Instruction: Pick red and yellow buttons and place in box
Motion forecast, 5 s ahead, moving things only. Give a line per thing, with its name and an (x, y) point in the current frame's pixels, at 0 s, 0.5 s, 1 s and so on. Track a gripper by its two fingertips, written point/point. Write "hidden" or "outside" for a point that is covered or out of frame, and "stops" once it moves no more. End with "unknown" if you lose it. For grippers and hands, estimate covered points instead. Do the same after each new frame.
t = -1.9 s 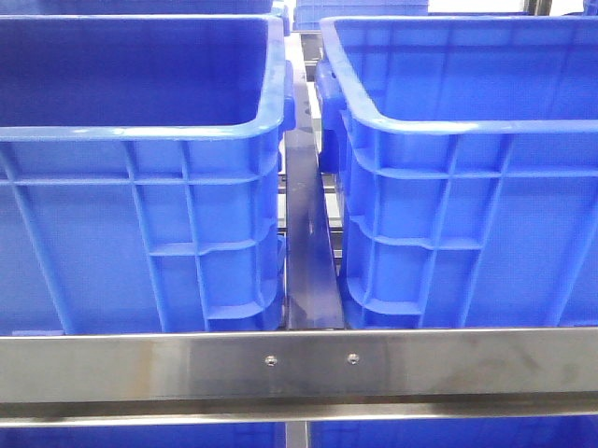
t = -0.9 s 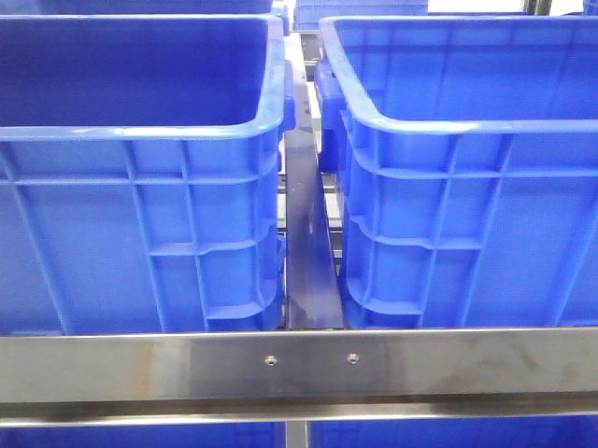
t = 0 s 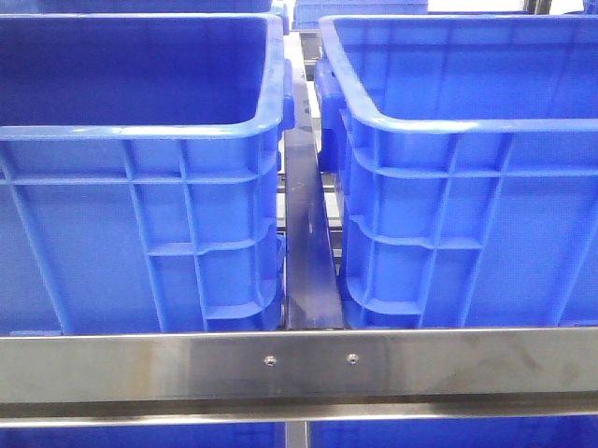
yellow push button: hidden hidden hidden hidden hidden (225, 19) (255, 28) (255, 28) (253, 27) (249, 24) (245, 21)
left gripper: outside outside outside (35, 158)/(40, 154) (121, 98)/(141, 82) (207, 37)/(241, 11) (238, 45)/(278, 19) (238, 45)/(278, 19) (233, 43)/(277, 16) (220, 38)/(274, 8) (207, 33)/(271, 0)

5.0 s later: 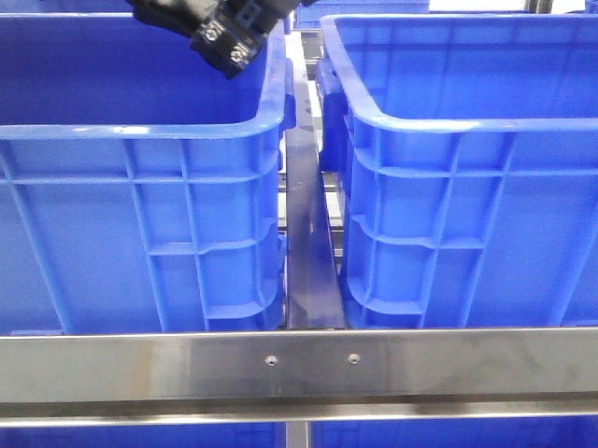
yellow push button: (245, 21) (345, 31) (446, 41) (496, 60) (478, 104) (477, 132) stops
left gripper: (207, 33)/(271, 0) (206, 34)/(273, 0) (204, 36)/(275, 0) (203, 37)/(276, 0) (203, 37)/(276, 0) (203, 37)/(276, 0) (203, 37)/(276, 0) (203, 37)/(276, 0) (182, 43)/(256, 8) (89, 77)/(173, 53) (44, 125)/(139, 110)
right gripper: (266, 0)/(301, 0) (358, 1)/(394, 9) (450, 2)/(486, 18) (491, 20)/(526, 34) (465, 72)/(501, 77) (461, 104)/(499, 105) (459, 99)/(507, 100) (457, 90)/(514, 90) outside outside outside

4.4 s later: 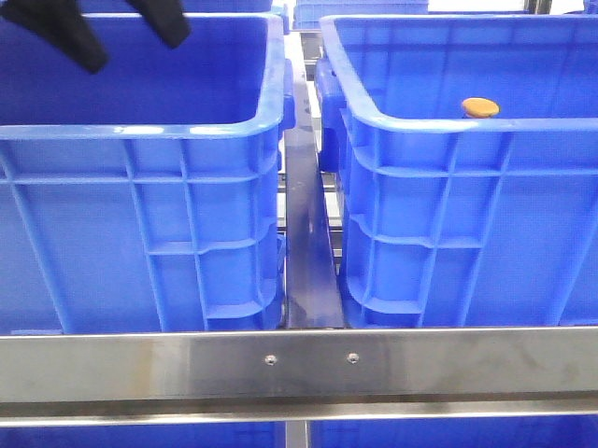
red push button: hidden hidden hidden hidden hidden hidden (167, 27) (240, 9) (284, 12) stops
left gripper: (98, 67)/(179, 42) (53, 116)/(146, 99) (31, 161)/(132, 151) (48, 192)/(138, 187) (76, 174)/(140, 172) (114, 106)/(162, 106) (151, 37)/(185, 41) (223, 19)/(255, 12) (269, 18)/(307, 10) stops
right gripper: outside outside outside outside outside outside outside outside outside (398, 0)/(399, 10) (359, 0)/(360, 7)

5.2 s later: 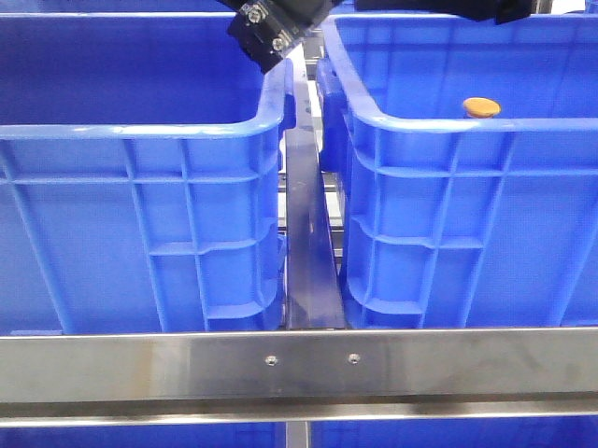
red push button: (284, 17) (285, 14) (279, 6) (393, 24) (507, 43) (592, 75) (569, 129) (560, 135) stops
left gripper: (269, 21)/(307, 13) (269, 19)/(307, 9) (250, 21)/(313, 0) (252, 21)/(316, 0) (254, 21)/(320, 0) (256, 21)/(322, 0) (256, 21)/(322, 0) (256, 21)/(322, 0) (256, 21)/(322, 0) (254, 22)/(321, 0) (226, 37)/(274, 19)
right gripper: (353, 0)/(355, 2) (332, 0)/(348, 0) (322, 0)/(336, 0) outside outside outside (561, 90)/(592, 98) (549, 103)/(586, 108) (543, 108)/(585, 112) (529, 108)/(582, 111) outside

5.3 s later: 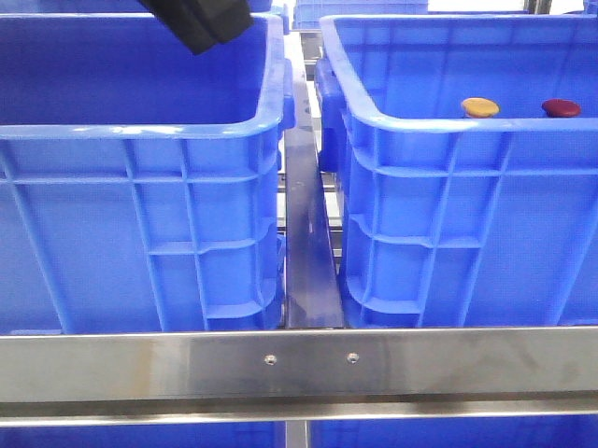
left gripper: (206, 49)/(239, 34) (179, 15)/(215, 0) outside outside outside outside outside outside outside outside outside

